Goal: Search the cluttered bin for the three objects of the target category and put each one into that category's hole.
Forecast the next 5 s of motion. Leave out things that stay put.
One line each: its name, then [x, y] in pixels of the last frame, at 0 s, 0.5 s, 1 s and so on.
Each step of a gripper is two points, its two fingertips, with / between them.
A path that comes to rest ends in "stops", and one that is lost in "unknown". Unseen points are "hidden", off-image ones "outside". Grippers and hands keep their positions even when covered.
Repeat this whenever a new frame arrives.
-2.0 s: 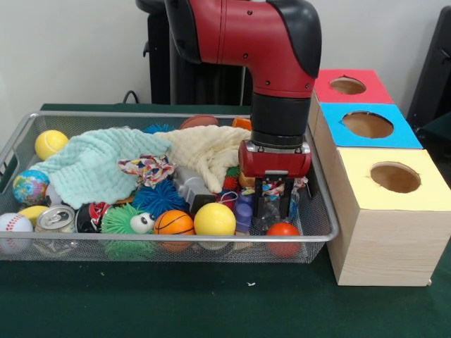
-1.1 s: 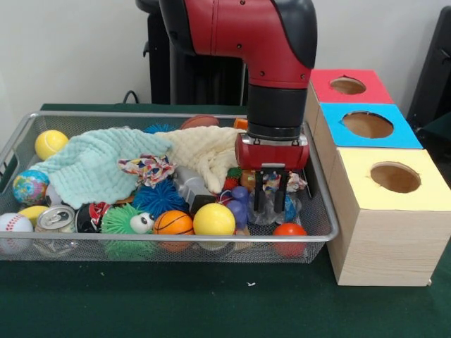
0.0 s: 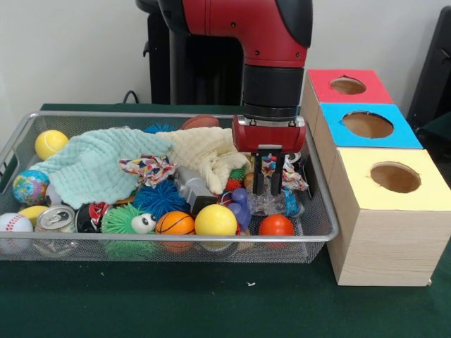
crushed clear plastic bottle with blue label: [276, 202] [276, 201] [278, 194] [283, 180] [288, 176] [289, 174] [291, 166] [290, 150] [289, 136] [297, 127] [300, 118]
crumpled multicoloured paper: [283, 173] [283, 172] [286, 163] [289, 151] [291, 150] [291, 150] [290, 165] [288, 192] [286, 198] stops
gripper: [266, 193]/[261, 193] [266, 193]/[261, 193] [266, 184]/[264, 184] [263, 170]/[263, 170] [267, 167]/[267, 167] [267, 167]/[267, 167] [270, 156]/[270, 156] [266, 134]/[266, 134] [265, 124]/[265, 124] [284, 110]/[284, 110] [282, 102]/[282, 102]

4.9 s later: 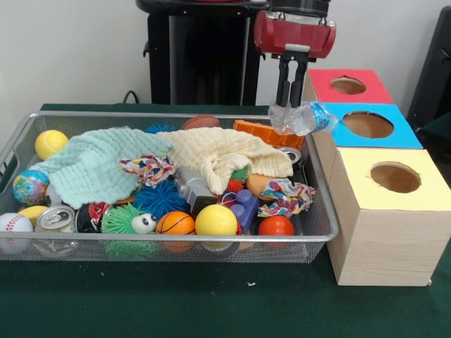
crushed clear plastic bottle with blue label: [302, 119] [298, 114] [307, 104] [317, 98] [328, 96] [344, 94] [359, 90] [372, 81] [385, 77] [391, 68] [378, 69]
gripper: [284, 104]/[284, 104] [276, 100]/[276, 100] [279, 91]/[279, 91] [291, 85]/[291, 85] [300, 89]/[300, 89] [313, 91]/[313, 91] [335, 88]/[335, 88] [347, 81]/[347, 81] [360, 77]/[360, 77] [364, 70]/[364, 70] [348, 73]/[348, 73]

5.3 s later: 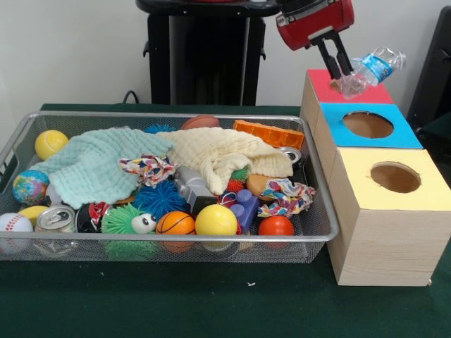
crushed clear plastic bottle with blue label: [369, 73] [377, 69] [386, 73] [386, 79] [380, 84] [378, 84] [377, 86] [378, 88] [379, 91] [380, 93] [387, 95]
gripper: [339, 77]/[339, 77] [346, 74]/[346, 74] [358, 72]/[358, 72] [359, 82]/[359, 82] [353, 86]/[353, 86] [351, 86]/[351, 86] [350, 87]/[350, 87] [349, 89]/[349, 89] [350, 91]/[350, 91] [351, 94]/[351, 94] [359, 97]/[359, 97]

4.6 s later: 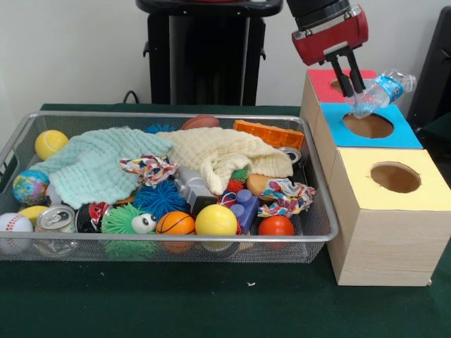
crushed clear plastic bottle with blue label: [381, 93] [388, 95] [390, 96] [388, 96] [386, 96] stops
gripper: [351, 94]/[351, 94] [359, 97]/[359, 97] [363, 98]/[363, 98] [362, 98]/[362, 98] [358, 98]/[358, 98] [357, 98]/[357, 98] [365, 94]/[344, 103] [364, 94]/[340, 104] [365, 94]/[341, 104] [362, 95]/[338, 105] [357, 96]/[333, 105]

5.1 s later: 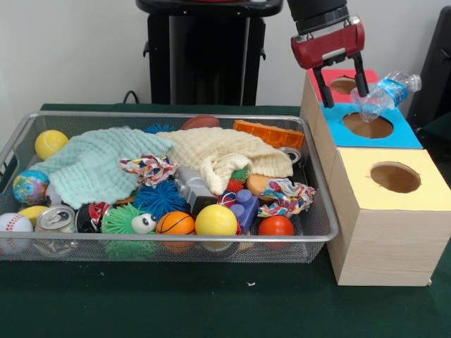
crushed clear plastic bottle with blue label: [384, 96] [383, 95] [379, 100] [372, 118] stops
gripper: [356, 97]/[332, 105] [354, 97]/[329, 106] [351, 99]/[327, 107] [349, 101]/[324, 108] [342, 104]/[317, 111] [340, 104]/[315, 111] [336, 99]/[310, 105] [336, 80]/[310, 86] [354, 74]/[327, 80] [360, 74]/[340, 79] [350, 76]/[350, 76]

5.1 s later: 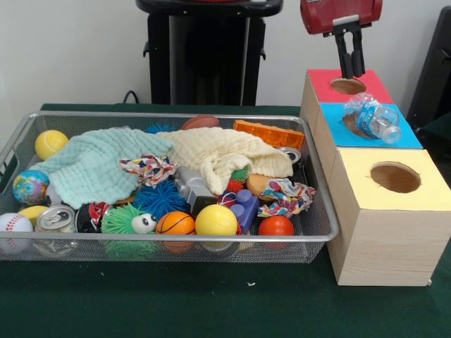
gripper: [350, 76]/[350, 76] [357, 76]/[357, 76] [367, 76]/[367, 76] [370, 86]/[370, 86] [366, 90]/[366, 90] [358, 91]/[358, 91] [356, 92]/[356, 92] [354, 92]/[354, 92] [356, 92]/[356, 92] [354, 94]/[354, 94] [355, 96]/[355, 96]

